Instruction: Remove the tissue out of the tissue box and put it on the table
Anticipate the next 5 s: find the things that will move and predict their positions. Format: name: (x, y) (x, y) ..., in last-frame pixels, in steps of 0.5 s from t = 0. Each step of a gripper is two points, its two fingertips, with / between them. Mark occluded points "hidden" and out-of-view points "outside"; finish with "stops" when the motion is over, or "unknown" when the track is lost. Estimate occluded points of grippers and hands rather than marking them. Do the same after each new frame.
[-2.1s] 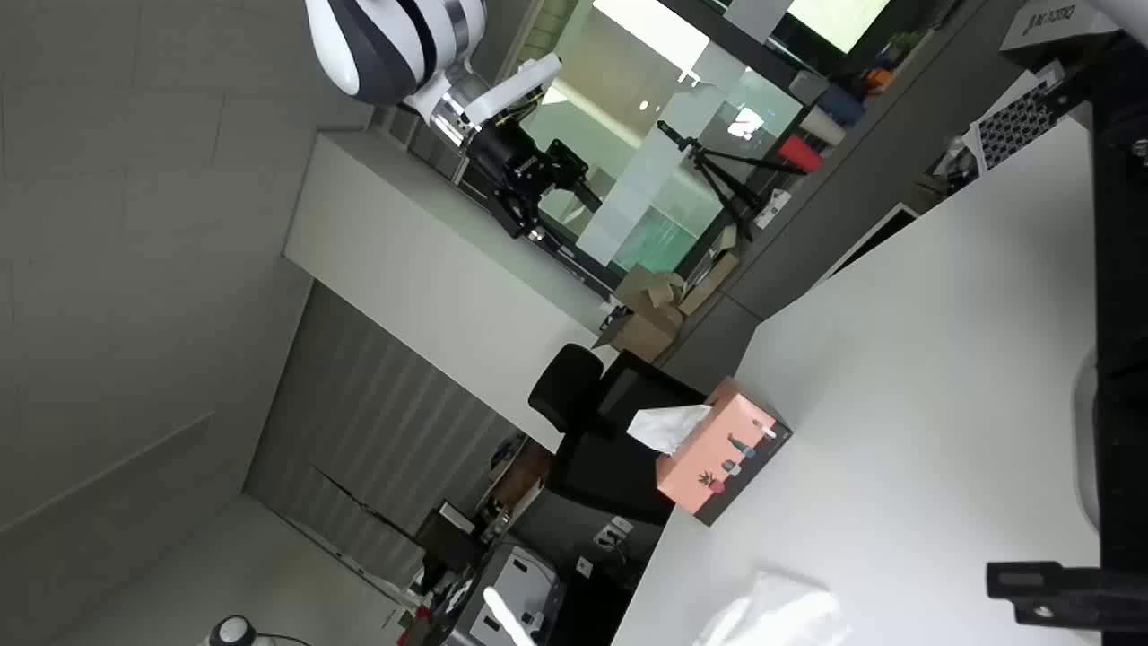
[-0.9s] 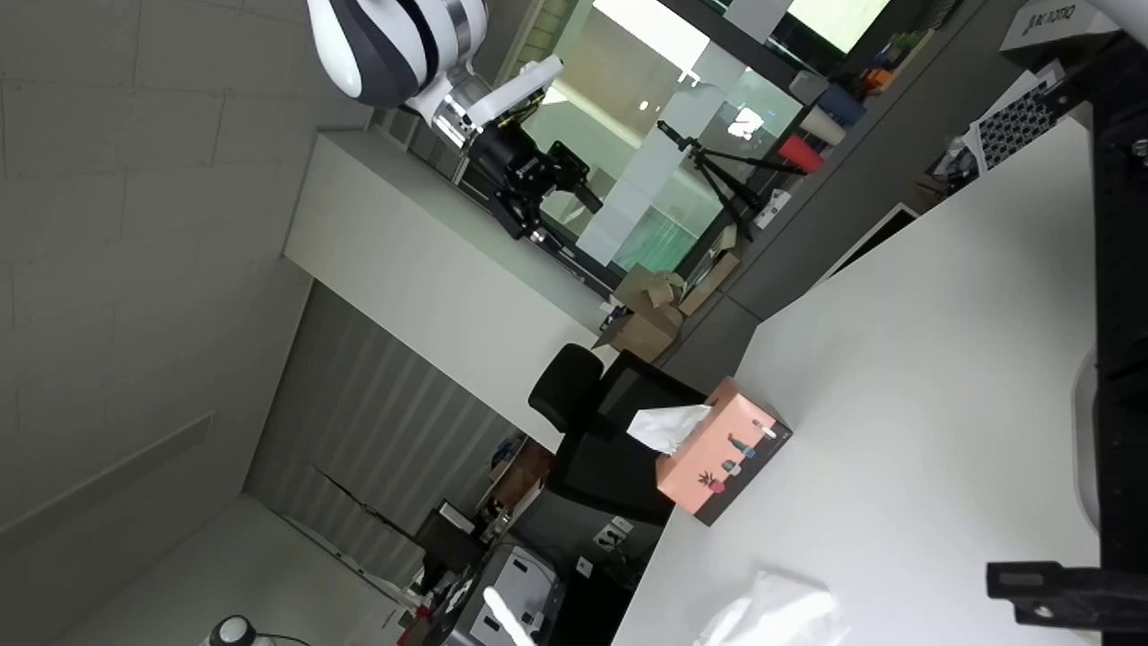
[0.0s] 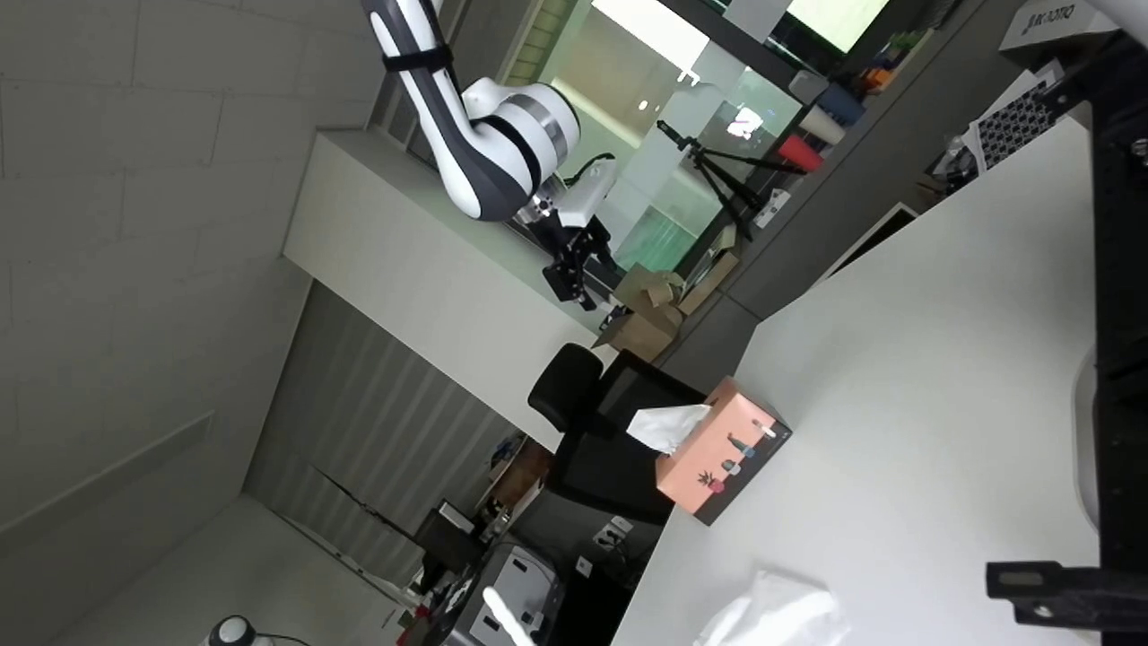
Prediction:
black robot gripper: (619, 275)/(590, 307) (610, 268)/(585, 302) (610, 267)/(585, 301) (605, 283)/(581, 317) (600, 300)/(576, 335) (601, 322)/(578, 357) (626, 362)/(606, 395) (646, 386)/(628, 418) (654, 391)/(638, 423) (662, 395)/(647, 426) (669, 398)/(657, 429)

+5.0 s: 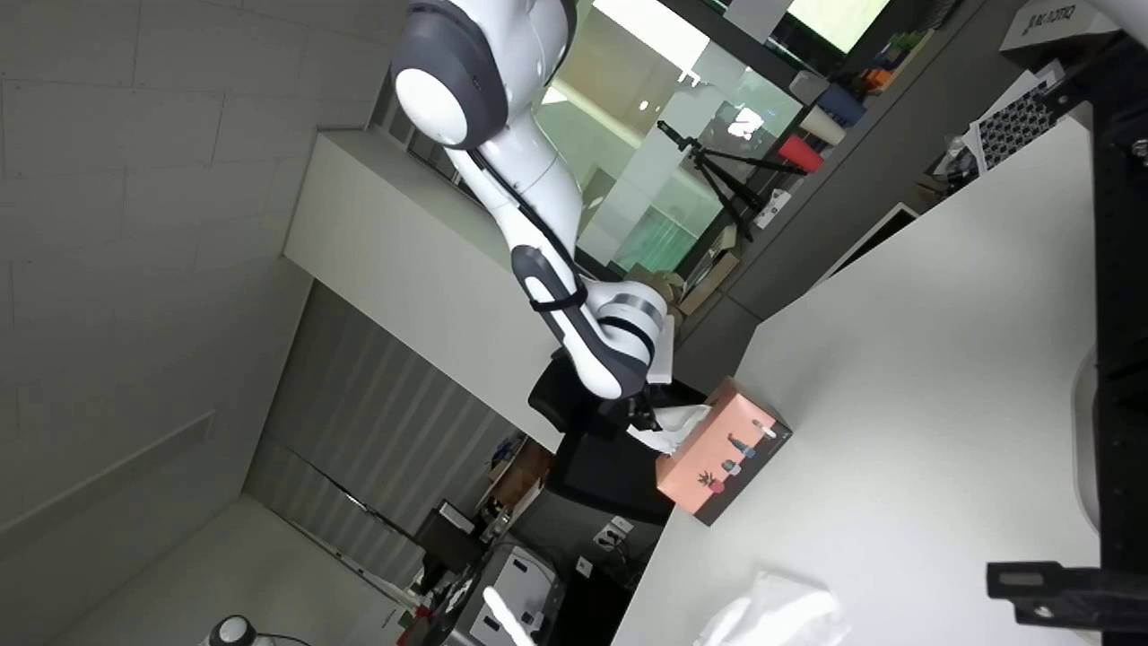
white tissue: (667, 427) (671, 427) (667, 426) (647, 422) (626, 425) (639, 452) (652, 478) (664, 504) (673, 531) (682, 558) (703, 569)
black robot gripper: (669, 398)/(657, 429) (667, 418)/(661, 435) (652, 422)/(650, 427) (616, 410)/(614, 415) (576, 409)/(572, 414) (592, 434)/(588, 439) (608, 459)/(603, 464) (622, 485)/(617, 490) (629, 511)/(623, 517) (635, 538)/(630, 544) (656, 547)/(649, 554)

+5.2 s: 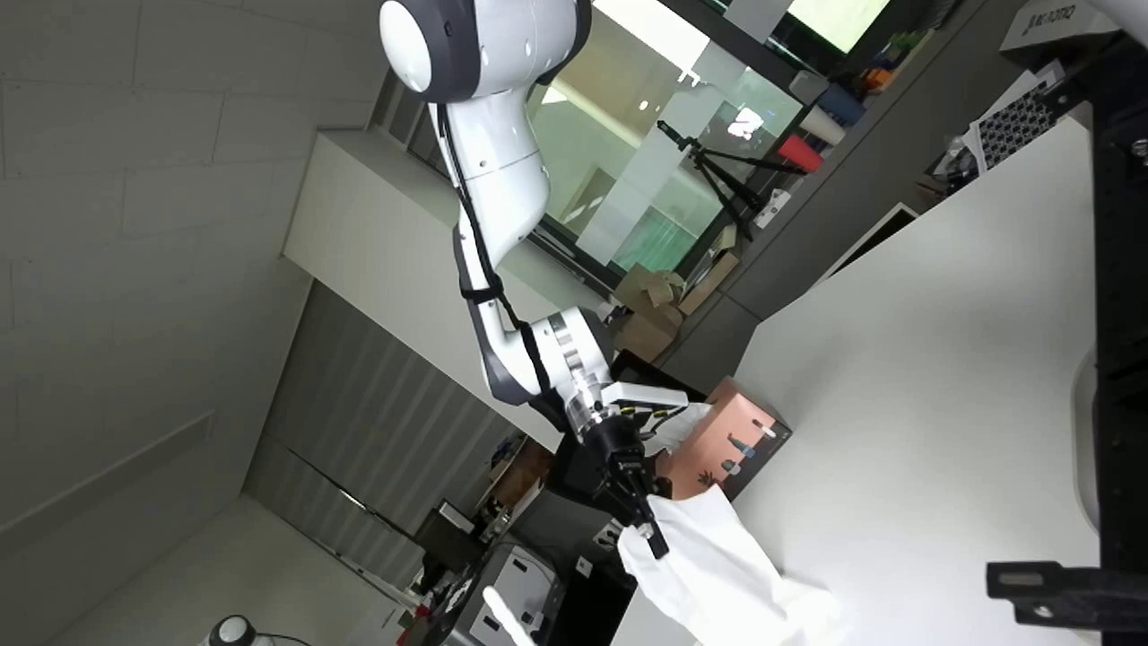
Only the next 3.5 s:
white tissue: (712, 572) (728, 584) (743, 596) (750, 606) (750, 613) stops
black robot gripper: (665, 549)/(658, 556) (691, 563)/(684, 570) (716, 578)/(711, 585) (716, 578)/(706, 590) (699, 569)/(681, 590) (681, 558)/(661, 587) (665, 547)/(646, 583) (665, 547)/(646, 583)

